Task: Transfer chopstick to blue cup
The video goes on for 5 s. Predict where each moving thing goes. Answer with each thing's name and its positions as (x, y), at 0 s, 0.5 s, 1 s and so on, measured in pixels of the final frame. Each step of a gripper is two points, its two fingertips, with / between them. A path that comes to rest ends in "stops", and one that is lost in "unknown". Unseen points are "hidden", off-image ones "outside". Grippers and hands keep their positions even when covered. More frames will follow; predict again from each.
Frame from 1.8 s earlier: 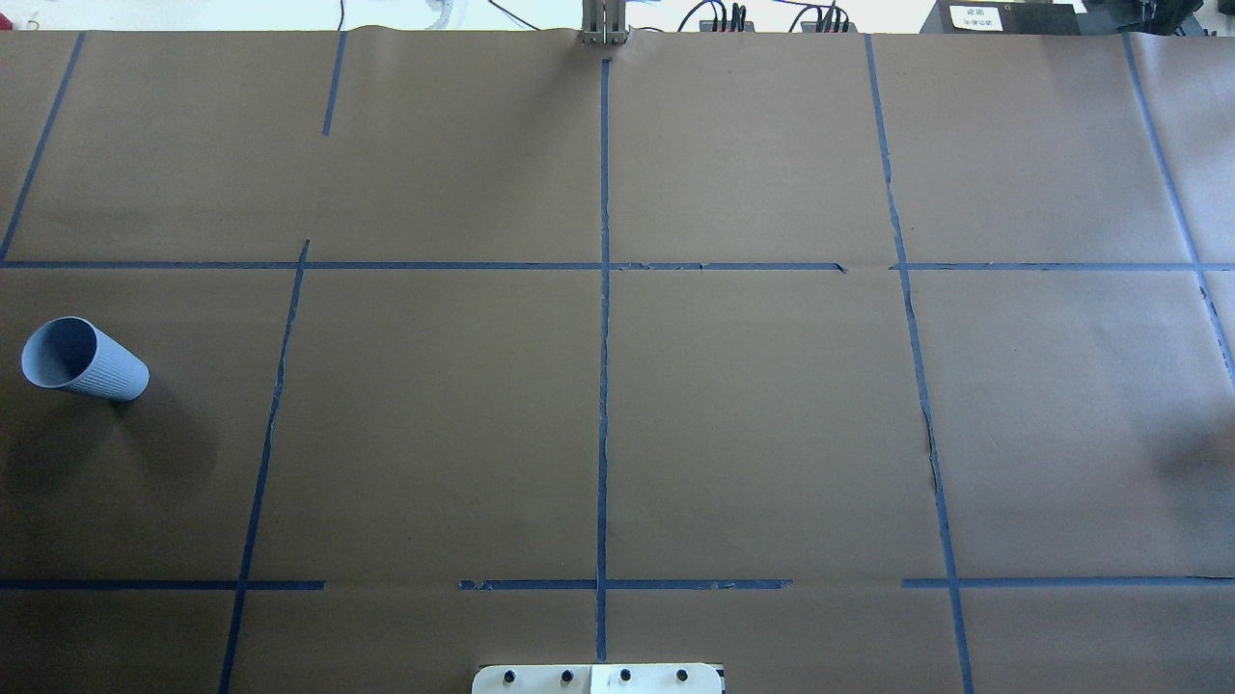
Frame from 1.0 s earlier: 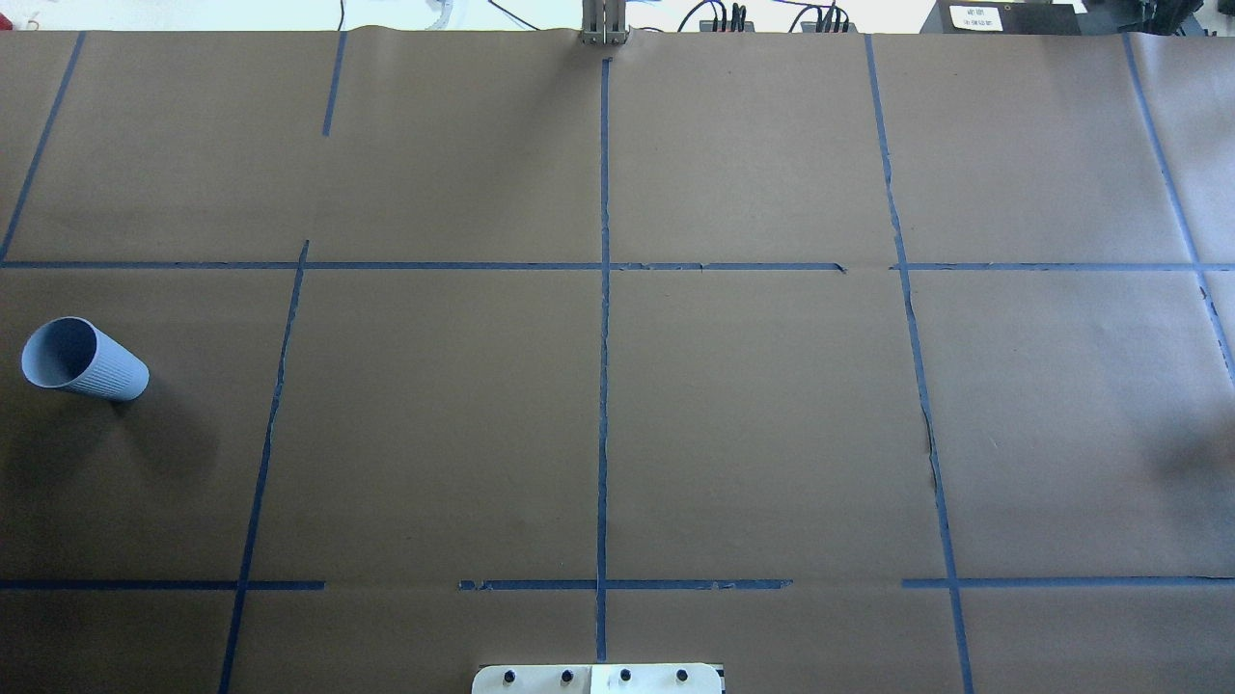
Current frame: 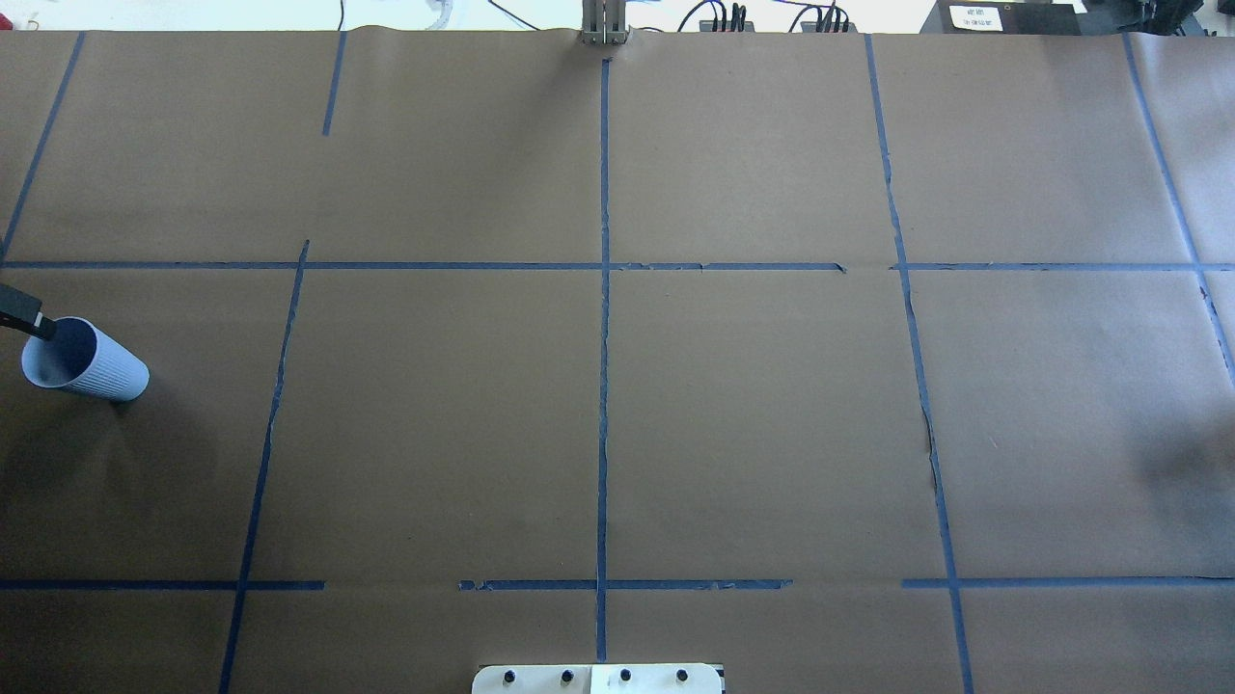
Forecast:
blue ribbed cup: (85, 360) (85, 360) (153, 322) (255, 296) (453, 343) (570, 382) (601, 399) (612, 393) stops
robot's left gripper: outside/(44, 331) (7, 359)/(73, 360) (60, 356)/(68, 357) (235, 291)/(238, 291) (463, 350)/(466, 349) (547, 401)/(550, 400) (568, 408)/(572, 408) (575, 405)/(584, 404) (521, 349)/(580, 337) (469, 321)/(548, 302) (459, 318)/(538, 299)

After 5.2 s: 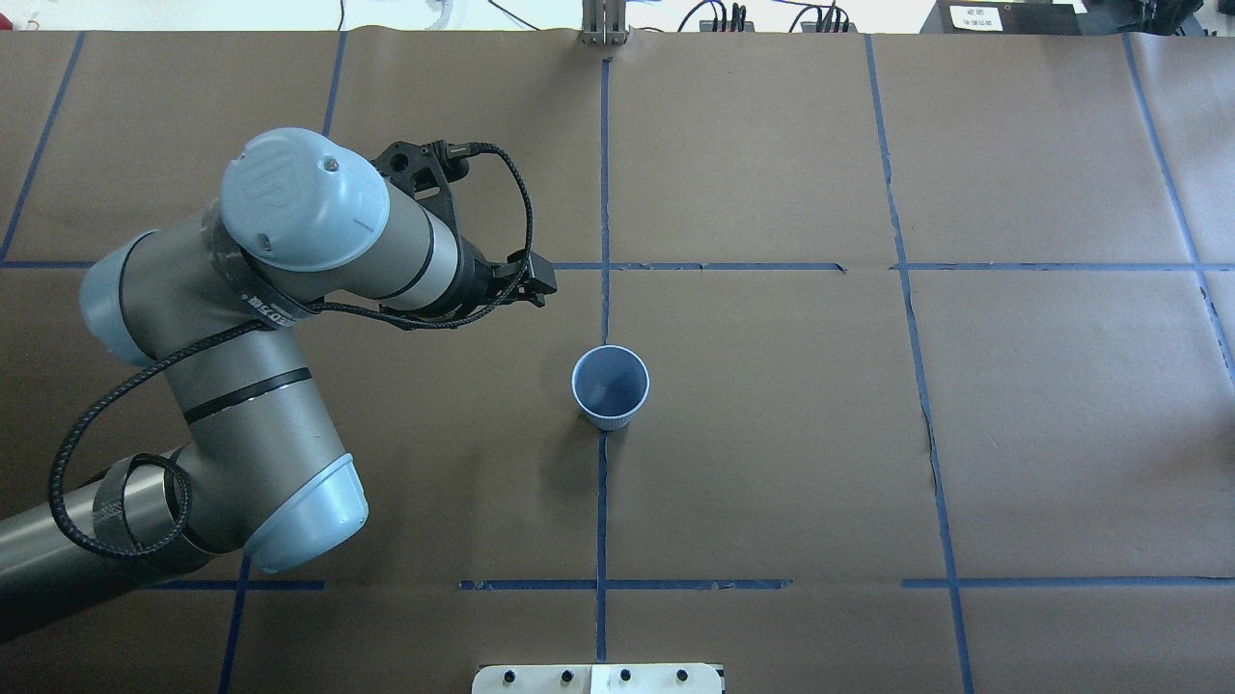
pink chopstick: hidden hidden hidden hidden hidden hidden hidden hidden (749, 269) (697, 309) (674, 356)
robot's left gripper: (457, 318)/(536, 298) (453, 318)/(533, 298) (452, 318)/(533, 298) (448, 319)/(529, 298) (448, 320)/(529, 299) (447, 320)/(528, 299) (446, 317)/(528, 297) (420, 294)/(500, 270) (397, 276)/(475, 252) stops
robot's right gripper: outside outside outside outside outside outside outside (947, 232)/(954, 234) (756, 280)/(763, 283) (705, 318)/(712, 321) (685, 361)/(692, 363)

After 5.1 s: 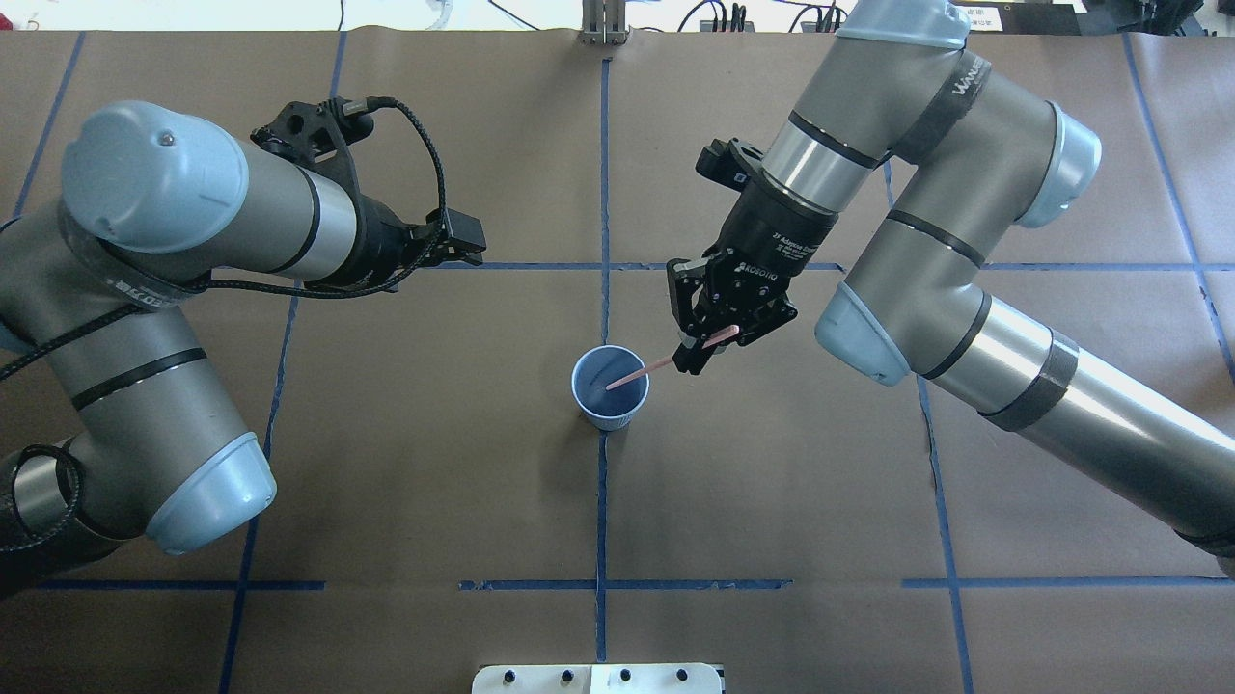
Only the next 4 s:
pink chopstick: (671, 360) (643, 390) stops
robot's left gripper: (397, 280)/(475, 256) (397, 278)/(474, 254) (285, 207)/(364, 186) (86, 180)/(169, 181) outside outside outside outside outside
robot's right gripper: (682, 364)/(690, 366) (658, 354)/(699, 362) (784, 285)/(861, 292) (1042, 233)/(1121, 230) outside outside outside outside outside

